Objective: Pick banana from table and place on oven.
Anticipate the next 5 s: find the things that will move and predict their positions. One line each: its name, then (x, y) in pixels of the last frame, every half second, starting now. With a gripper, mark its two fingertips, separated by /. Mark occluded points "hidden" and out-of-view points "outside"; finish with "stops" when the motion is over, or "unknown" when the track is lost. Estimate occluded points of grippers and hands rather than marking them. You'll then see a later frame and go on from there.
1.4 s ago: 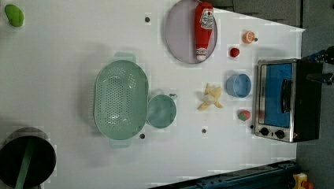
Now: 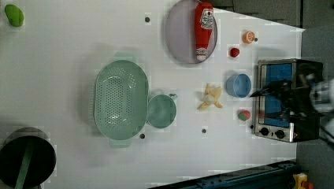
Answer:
peeled toy banana: (210, 98) (210, 98) (210, 98) (209, 97) (210, 93) (225, 93) (283, 84) (322, 81) (326, 90) (319, 97) (314, 98)
black robot gripper: (249, 96)/(264, 115) (229, 96)/(243, 114) (212, 100)/(225, 116) (200, 102)/(210, 112) (204, 99)/(210, 104) (218, 99)/(225, 104) (276, 91)/(283, 98) (316, 87)/(324, 95) (321, 95)/(328, 102) (314, 102)/(321, 108) (319, 93)/(326, 105)

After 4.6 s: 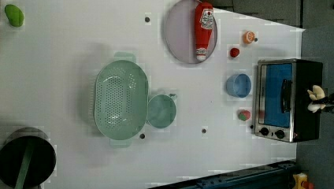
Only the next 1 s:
black robot gripper: (312, 102)/(319, 110) (321, 90)/(329, 104) outside

